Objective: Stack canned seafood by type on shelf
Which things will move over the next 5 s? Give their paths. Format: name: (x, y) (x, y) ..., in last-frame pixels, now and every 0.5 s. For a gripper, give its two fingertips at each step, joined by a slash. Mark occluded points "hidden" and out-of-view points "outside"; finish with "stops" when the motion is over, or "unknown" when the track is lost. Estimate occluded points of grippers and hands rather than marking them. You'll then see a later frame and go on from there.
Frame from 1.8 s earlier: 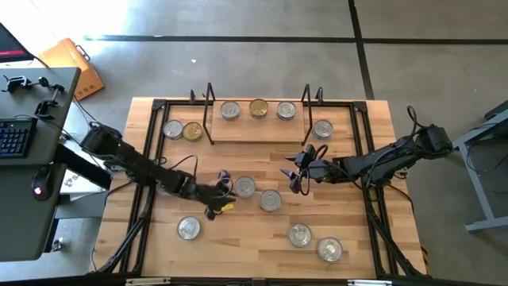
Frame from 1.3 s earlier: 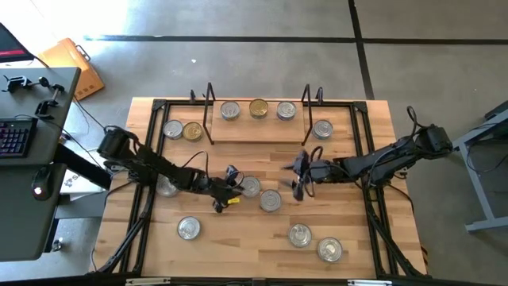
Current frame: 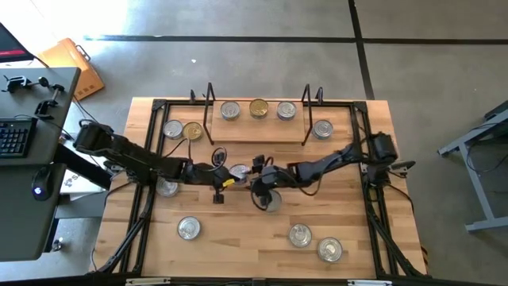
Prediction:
silver can with blue label: (239, 174) (241, 176) (255, 164) (277, 138) (282, 131) (283, 130) stops
robot's left gripper: (239, 179)/(239, 179) (241, 180)/(241, 180) (233, 171)/(233, 171) (237, 179)/(237, 179) (242, 178)/(242, 178) stops
robot's right gripper: (246, 186)/(244, 174) (240, 182)/(239, 174) (254, 171)/(253, 165) (284, 138)/(285, 133) (284, 136)/(286, 128) (288, 138)/(290, 128) (284, 145)/(288, 134) (286, 137)/(290, 128) (284, 146)/(287, 136) (290, 135)/(294, 125) (276, 163)/(278, 153)

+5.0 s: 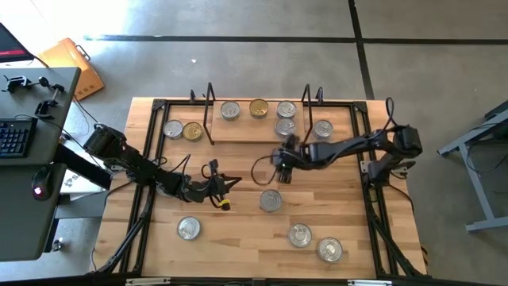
robot's left gripper: (242, 179)/(242, 179) (242, 178)/(242, 178) (242, 177)/(242, 177) (242, 176)/(242, 176) (241, 179)/(241, 179) (211, 193)/(211, 193) (200, 156)/(201, 157) (193, 139)/(198, 145) (190, 133)/(195, 140) (191, 132)/(195, 140) (195, 140)/(197, 144)
robot's right gripper: (276, 163)/(278, 153) (263, 185)/(265, 175) (262, 185)/(264, 174) (269, 189)/(270, 178) (266, 186)/(267, 175) stops

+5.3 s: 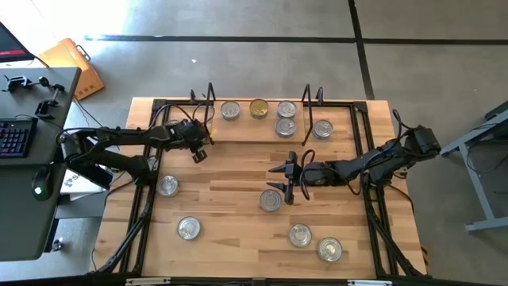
gold can: hidden (200, 150) (213, 174) (222, 190) (223, 193) (226, 190) (228, 182) (227, 185) (225, 187) (242, 161) (259, 134)
robot's left gripper: (197, 146)/(198, 148) (203, 164)/(204, 165) (221, 195)/(221, 195) (229, 200)/(229, 200) (217, 200)/(215, 206) (224, 200)/(224, 201) (228, 190)/(228, 190) (230, 185)/(230, 185) (234, 186)/(234, 186) (227, 181)/(227, 183) (227, 179)/(227, 181)
robot's right gripper: (267, 183)/(269, 172) (267, 184)/(269, 173) (266, 187)/(266, 175) (259, 185)/(261, 174) (259, 184)/(261, 173) (259, 183)/(261, 172) (251, 184)/(252, 172) (247, 189)/(243, 175) (236, 189)/(233, 179) (252, 158)/(252, 152) (257, 138)/(258, 132)

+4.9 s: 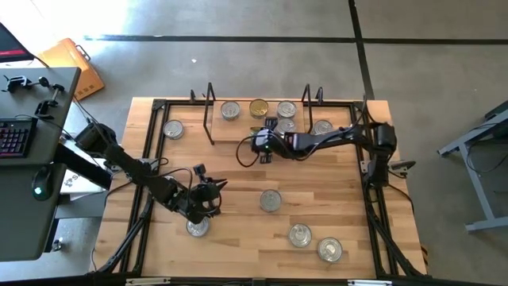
silver can: (271, 201) (271, 201) (271, 201) (271, 201) (271, 201) (262, 203) (238, 213) (229, 215) (236, 200) (241, 191) (236, 187)
robot's left gripper: (227, 179)/(227, 181) (227, 179)/(227, 180) (227, 179)/(227, 180) (227, 179)/(227, 181) (231, 179)/(231, 181) (241, 186)/(242, 188) (226, 185)/(226, 186) (232, 214)/(232, 214) (230, 177)/(230, 177) (233, 184)/(233, 184) (233, 187)/(233, 187)
robot's right gripper: (256, 138)/(257, 132) (256, 142)/(258, 130) (250, 138)/(255, 125) (233, 190)/(231, 174) (265, 210)/(262, 194) (288, 205)/(288, 192) (249, 193)/(248, 187) (254, 191)/(254, 187) (256, 190)/(256, 186) (257, 202)/(256, 198) (248, 181)/(248, 177)

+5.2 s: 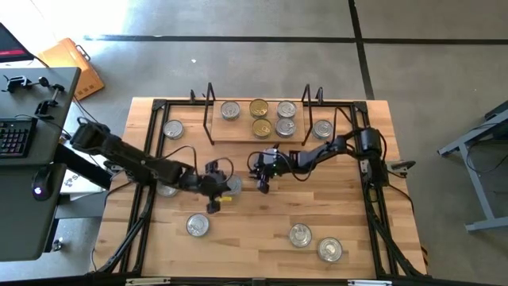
silver can: (232, 185) (231, 185) (233, 178) (233, 175) (234, 172) (237, 158) (235, 129) (233, 123) (230, 128) stops
robot's left gripper: (230, 190)/(230, 190) (230, 194)/(228, 200) (234, 190)/(233, 195) (234, 180)/(233, 187) (233, 183)/(233, 183) (237, 166)/(237, 166) (234, 139)/(234, 139) (230, 132)/(231, 136) (234, 141)/(236, 147) (231, 167)/(233, 172) (233, 168)/(235, 172)
robot's right gripper: (250, 177)/(250, 174) (248, 186)/(249, 182) (248, 186)/(248, 182) (248, 186)/(248, 182) (248, 186)/(248, 182) (248, 186)/(248, 182) (248, 186)/(248, 182) (248, 186)/(248, 182) (248, 186)/(248, 182) (249, 189)/(249, 185) (262, 162)/(263, 158)

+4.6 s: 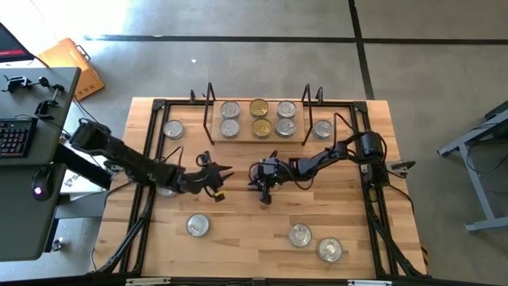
silver pull-tab can: (299, 235) (299, 235) (299, 235) (299, 235) (299, 235) (299, 235) (299, 235) (299, 235) (299, 234) (293, 244) (277, 186)
robot's right gripper: (249, 189)/(249, 185) (262, 151)/(264, 148) (260, 129)/(260, 129) (257, 129)/(257, 129) (251, 129)/(251, 129) (303, 162)/(303, 162) (335, 179)/(335, 179) (297, 233)/(297, 233) (301, 222)/(301, 222) (292, 234)/(292, 234) (272, 197)/(272, 197)

